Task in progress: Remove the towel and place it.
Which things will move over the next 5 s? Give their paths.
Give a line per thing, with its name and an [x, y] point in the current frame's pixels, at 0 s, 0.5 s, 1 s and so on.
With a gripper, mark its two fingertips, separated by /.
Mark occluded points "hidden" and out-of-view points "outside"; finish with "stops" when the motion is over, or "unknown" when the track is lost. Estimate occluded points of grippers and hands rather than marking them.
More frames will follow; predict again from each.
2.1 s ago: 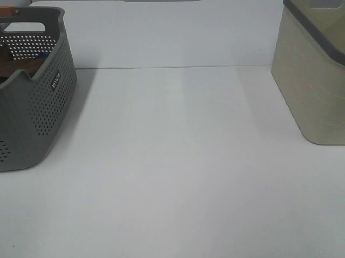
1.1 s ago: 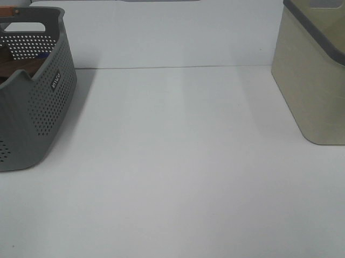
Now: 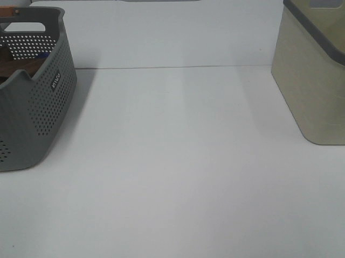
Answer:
left gripper: outside outside outside outside outside outside outside outside [0, 32]/[4, 31] [0, 51]/[6, 51] [0, 65]/[8, 65]

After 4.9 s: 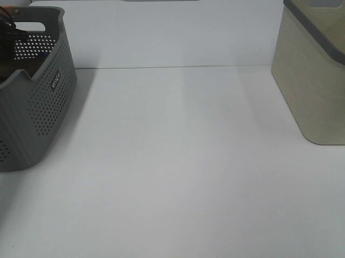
brown towel: [13, 69] [13, 69] [13, 65] [12, 53] [10, 39] [26, 32] [67, 34] [109, 37] [135, 39] [139, 39] [143, 39]
left gripper: [0, 63]/[9, 64] [0, 69]/[6, 69] [0, 54]/[3, 54] outside outside outside outside outside outside outside outside
right gripper: outside outside outside outside outside outside outside outside [262, 53]/[262, 69] [240, 45]/[240, 59] [219, 37]/[219, 48]

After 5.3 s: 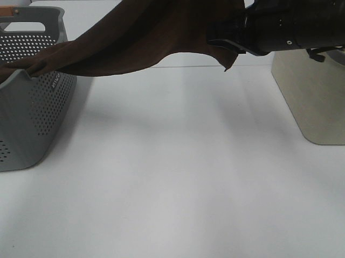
brown towel: [144, 39] [153, 47] [169, 53] [207, 54] [246, 56] [210, 51] [194, 37] [190, 34] [183, 45] [184, 64] [186, 115]
right gripper: [208, 33]/[208, 43] [211, 56]/[212, 66] [227, 63]/[229, 71] outside outside outside outside outside outside [273, 37]/[278, 38] [298, 119]/[304, 122]

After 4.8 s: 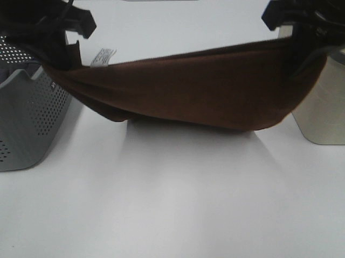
brown towel: [192, 86] [178, 160] [176, 174] [174, 184] [172, 192] stops
left gripper: [64, 70]/[70, 69] [22, 171]/[29, 169] [18, 205]/[26, 203] [17, 235]/[26, 234] [11, 257]/[27, 256] [7, 250]/[42, 245] [15, 195]/[62, 189] [24, 117]/[72, 112] [41, 98]/[84, 95] [77, 99]/[113, 101] [97, 101]/[128, 106]
right gripper: [286, 77]/[291, 79] [317, 182]/[322, 186] outside outside outside [323, 244]/[344, 250] [311, 193]/[337, 193] [267, 113]/[298, 109] [234, 94]/[258, 90] [226, 111]/[247, 107] [225, 120]/[240, 118]

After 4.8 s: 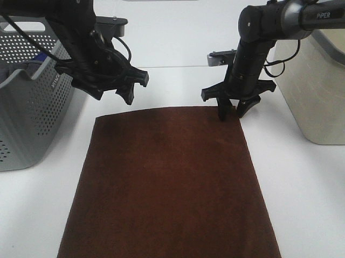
left gripper: [99, 99]/[130, 104] [94, 104]/[124, 108] [89, 109]/[119, 111] [94, 115]/[122, 116] [100, 122]/[126, 121] [104, 119]/[130, 119] [100, 121]/[126, 121] [103, 120]/[125, 121] [112, 117]/[128, 117] [114, 117]/[129, 118] [109, 122]/[127, 123]
right gripper: [222, 120]/[240, 118] [230, 119]/[241, 118] [239, 118]/[243, 118] stops

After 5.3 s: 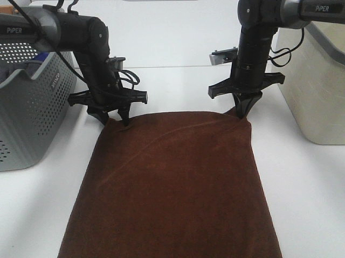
brown towel: [171, 193] [172, 192] [171, 184] [173, 172] [174, 162] [172, 159] [172, 162] [171, 166] stops
left gripper: [106, 125]/[126, 126] [112, 120]/[117, 120] [114, 103]/[118, 103] [117, 79]/[121, 78] [119, 60]/[124, 60] [122, 61]/[127, 61] [116, 57]/[128, 54] [109, 50]/[129, 45] [100, 6]/[122, 6] outside outside
right gripper: [240, 118]/[243, 118] [239, 117]/[242, 117] [233, 90]/[236, 90] [228, 64]/[232, 64] [224, 45]/[227, 45] [219, 50]/[223, 50] [218, 53]/[229, 51] [217, 54]/[236, 49] [226, 12]/[253, 8] outside outside

